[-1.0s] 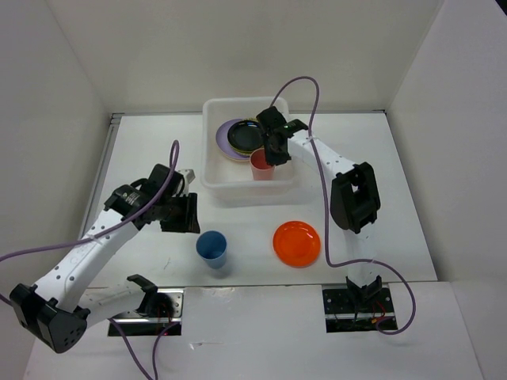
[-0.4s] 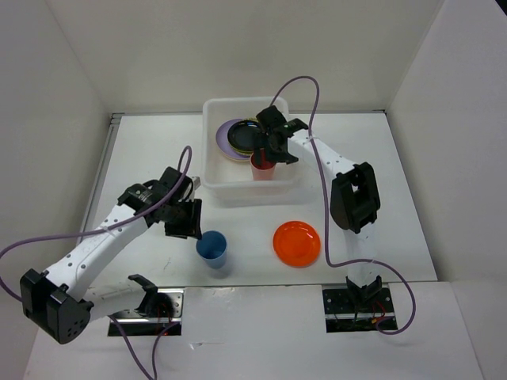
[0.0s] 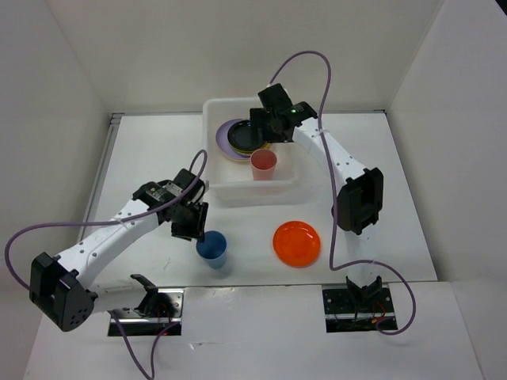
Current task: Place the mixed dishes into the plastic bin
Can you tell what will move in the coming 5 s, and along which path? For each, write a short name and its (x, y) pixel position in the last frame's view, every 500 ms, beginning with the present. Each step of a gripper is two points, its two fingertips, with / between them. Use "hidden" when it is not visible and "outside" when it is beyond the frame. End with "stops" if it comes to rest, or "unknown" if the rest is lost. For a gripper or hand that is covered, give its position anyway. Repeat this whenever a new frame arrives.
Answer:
blue cup: (212, 249) (212, 242) (232, 164) (224, 150) (226, 157) (229, 165) stops
robot's left gripper: (193, 239)/(203, 240) (199, 240)/(199, 240) (218, 161)/(218, 161) (204, 143)/(204, 143) (213, 156)/(213, 156) (214, 164)/(220, 164) (218, 135)/(228, 135) (233, 199)/(239, 198) (265, 231)/(276, 229) (274, 242)/(285, 240) (273, 248)/(283, 245)
robot's right gripper: (257, 142)/(283, 141) (260, 107)/(290, 109) (303, 110)/(334, 116) (311, 140)/(340, 147) (311, 140)/(340, 147) (311, 140)/(340, 147) (311, 140)/(340, 146) (317, 135)/(345, 143) (315, 128)/(342, 136) stops

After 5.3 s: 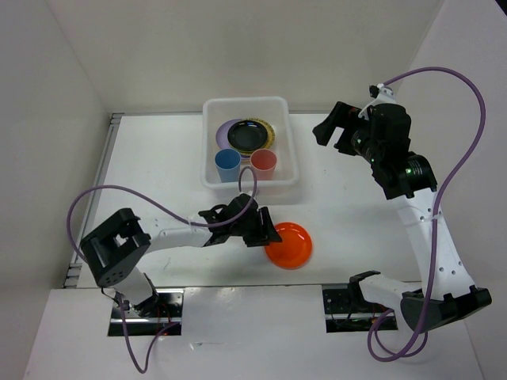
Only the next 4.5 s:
orange plate: (288, 245) (288, 245) (295, 247) (299, 197) (277, 147) (244, 117) (246, 130) (246, 133) stops
robot's left gripper: (270, 243)/(281, 240) (260, 247)/(271, 245) (276, 248)/(276, 247) (272, 234)/(272, 234) (226, 96)/(226, 96) (228, 126)/(228, 126) (229, 132)/(231, 131) (220, 105)/(231, 101) (208, 80)/(229, 78) (177, 145)/(203, 145)
robot's right gripper: (316, 128)/(343, 136) (316, 128)/(343, 136) (318, 128)/(345, 136) (333, 123)/(361, 133) (337, 119)/(363, 130) (336, 122)/(362, 133) (337, 123)/(362, 133) (335, 126)/(361, 136) (324, 149)/(349, 157) (323, 166)/(346, 172)

